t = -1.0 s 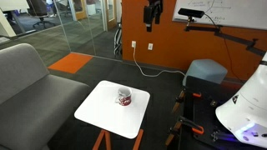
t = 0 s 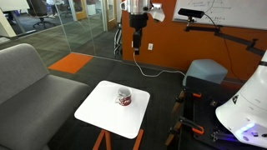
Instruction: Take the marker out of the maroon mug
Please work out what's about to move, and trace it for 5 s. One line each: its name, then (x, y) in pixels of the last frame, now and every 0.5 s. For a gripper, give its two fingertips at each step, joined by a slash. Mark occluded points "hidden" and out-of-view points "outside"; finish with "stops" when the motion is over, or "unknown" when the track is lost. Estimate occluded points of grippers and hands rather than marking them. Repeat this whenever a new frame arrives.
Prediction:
marker with black cap: (123, 95) (123, 95) (123, 95) (123, 95) (123, 95) (123, 95) (123, 95) (123, 96) (122, 96) (122, 93) (119, 89)
gripper: (139, 45)/(137, 53) (128, 72)/(130, 80) (120, 82)/(121, 89) (120, 82)/(122, 89) (119, 83)/(122, 91) (122, 87)/(125, 91) (123, 88)/(126, 93) (123, 92)/(125, 97) (122, 94)/(123, 96) (121, 93)/(122, 94) (119, 88)/(120, 90)

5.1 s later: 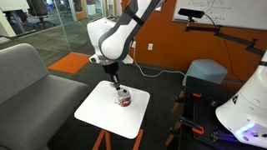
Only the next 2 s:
marker with black cap: (118, 88) (106, 95) (100, 108) (98, 108) (97, 112)
gripper: (117, 87)/(118, 89) (105, 94)/(105, 96) (98, 107)/(98, 109) (97, 107)/(96, 109) (99, 103)/(96, 108)

